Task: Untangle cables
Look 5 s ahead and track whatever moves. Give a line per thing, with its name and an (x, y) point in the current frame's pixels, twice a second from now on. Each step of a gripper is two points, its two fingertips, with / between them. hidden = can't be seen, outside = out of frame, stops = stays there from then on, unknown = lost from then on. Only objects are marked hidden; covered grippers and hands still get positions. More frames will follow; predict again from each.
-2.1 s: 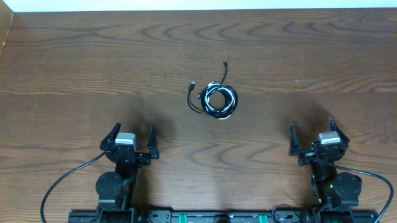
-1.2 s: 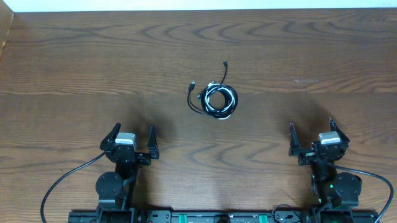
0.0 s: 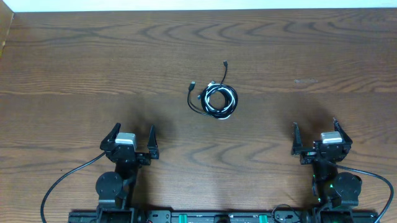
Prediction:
black cable: (216, 99) (216, 99) (216, 99) (216, 99) (216, 99) (216, 99) (216, 99) (220, 100) (225, 104) (218, 101) (217, 97)
white cable: (218, 99) (218, 99) (218, 99) (218, 99) (218, 99) (218, 99) (218, 99) (222, 100) (226, 103) (219, 103) (221, 95)
robot's left gripper: (121, 124)/(153, 127) (123, 126)/(155, 129) (127, 111)/(159, 116) (129, 96)/(161, 100) (149, 98)/(179, 100) (173, 98)/(193, 95) (199, 107)/(213, 105) (208, 110)/(216, 109) (210, 108)/(211, 108) (212, 83)/(213, 83) (213, 81)/(214, 81)
robot's right gripper: (297, 125)/(333, 122) (291, 127)/(326, 122) (288, 117)/(323, 108) (283, 100)/(314, 91) (274, 93)/(301, 84) (272, 94)/(299, 85) (273, 95)/(300, 87) (273, 95)/(300, 87) (273, 95)/(300, 88) (273, 92)/(300, 86) (264, 92)/(289, 87)

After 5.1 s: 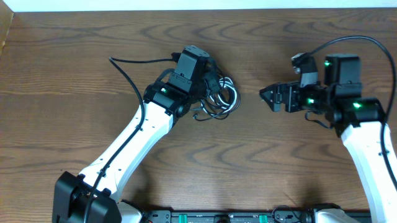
black cable: (217, 97) (219, 91) (214, 87) (210, 82) (208, 81) (209, 81) (209, 84) (205, 90) (203, 97) (206, 106) (208, 105)
white cable: (221, 94) (223, 88) (218, 83) (212, 77) (211, 75) (212, 76) (211, 79) (199, 85) (184, 96) (181, 110) (189, 112)
robot's left gripper: (214, 79)/(215, 79) (212, 72)/(213, 71) (202, 62)/(203, 61) (201, 59)/(202, 57) (203, 59)/(203, 58) (204, 60)/(204, 59) (204, 60)/(205, 59) (173, 71)/(173, 70) (160, 75)/(161, 74) (157, 97)/(158, 96) (163, 97)/(164, 97)
robot's right gripper: (260, 92)/(284, 89) (255, 92)/(278, 96) (251, 85)/(270, 93) (239, 76)/(249, 86) (221, 75)/(225, 85) (213, 79)/(216, 87) (216, 86)/(216, 86) (240, 97)/(240, 97) (283, 84)/(283, 84) (301, 86)/(301, 86) (321, 77)/(321, 77)

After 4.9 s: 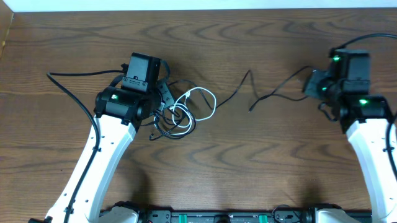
black cable: (208, 106) (208, 104) (208, 101) (207, 98) (205, 96) (204, 97) (205, 101) (206, 110) (211, 110) stops
white cable: (188, 112) (194, 109) (199, 107) (204, 104) (203, 103) (199, 104) (202, 106) (210, 108) (221, 109) stops
robot's left gripper: (161, 97)/(162, 97) (173, 96)/(174, 96) (187, 88)/(188, 87) (190, 80)/(191, 80) (191, 77)/(192, 77) (191, 77)/(192, 76) (181, 87)/(184, 84) (182, 92)/(189, 89) (216, 101)/(223, 100) (216, 106)/(224, 106) (216, 107)/(223, 108)
robot's right gripper: (315, 78)/(315, 78) (303, 84)/(306, 85) (285, 77)/(305, 80) (241, 82)/(256, 73) (209, 93)/(221, 82) (196, 97)/(203, 91) (210, 82)/(210, 82) (225, 78)/(225, 78) (233, 80)/(233, 80) stops

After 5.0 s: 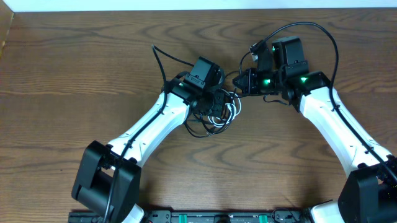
black cable: (212, 108) (210, 107) (209, 105) (211, 101) (213, 97) (212, 106) (210, 116) (209, 126) (212, 124) (215, 121) (215, 119)
white cable: (223, 110) (216, 103) (207, 96) (189, 88) (172, 62) (179, 74) (187, 88) (195, 103) (184, 64) (181, 50) (170, 51)
robot's left gripper: (216, 106)/(223, 107) (218, 106)/(219, 107) (187, 76)/(188, 76) (148, 64)/(150, 64) (120, 13)/(122, 13) outside (134, 32)/(135, 32) (163, 43)/(165, 42) outside outside outside
robot's right gripper: (234, 81)/(234, 81) (236, 84)/(236, 84) (244, 89)/(244, 89) (254, 93)/(254, 93) (266, 94)/(266, 94) (264, 103)/(264, 103) (255, 101)/(269, 103) (242, 84)/(259, 85) (234, 83)/(249, 81) (232, 81)/(248, 78) (216, 93)/(225, 83)

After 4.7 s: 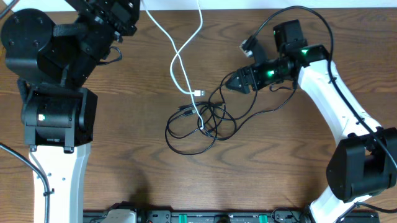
white cable: (183, 56) (159, 47) (167, 52) (155, 47) (169, 52) (166, 59) (167, 70) (172, 86) (178, 101) (196, 105) (185, 103)
robot's left gripper: outside outside outside outside outside outside (141, 42)/(142, 41) (179, 64)/(180, 63) (189, 66)/(190, 65) (191, 66)/(191, 66) (192, 54)/(193, 54)
robot's right gripper: (225, 86)/(238, 80) (208, 103)/(214, 91) (199, 117)/(203, 107) (194, 120)/(196, 117) (192, 112)/(192, 112) (199, 112)/(199, 112) (210, 93)/(210, 93) (209, 83)/(210, 82) (203, 85)/(211, 78) (198, 87)/(204, 79) (194, 94)/(200, 82)

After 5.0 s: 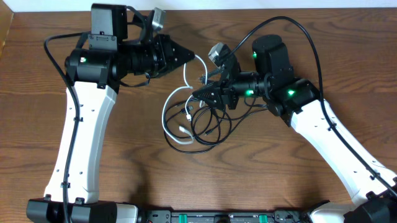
white cable: (185, 103) (200, 94) (202, 94) (210, 86) (249, 42) (324, 37) (377, 38) (390, 47) (393, 59) (395, 66) hidden
robot's left gripper: (192, 54)/(193, 54) (194, 52)/(195, 51) (197, 52)/(197, 51) (174, 58)/(193, 44) (156, 63)/(179, 50) (156, 63)/(178, 50) (156, 63)/(178, 51) (156, 63)/(178, 51) (156, 63)/(178, 51) (155, 63)/(178, 51) (154, 70)/(178, 63)
robot's right gripper: (194, 94)/(200, 82) (190, 87)/(196, 77) (195, 77)/(195, 77) (206, 66)/(206, 66) (254, 13)/(254, 13) outside outside outside outside outside (343, 26)/(364, 42)

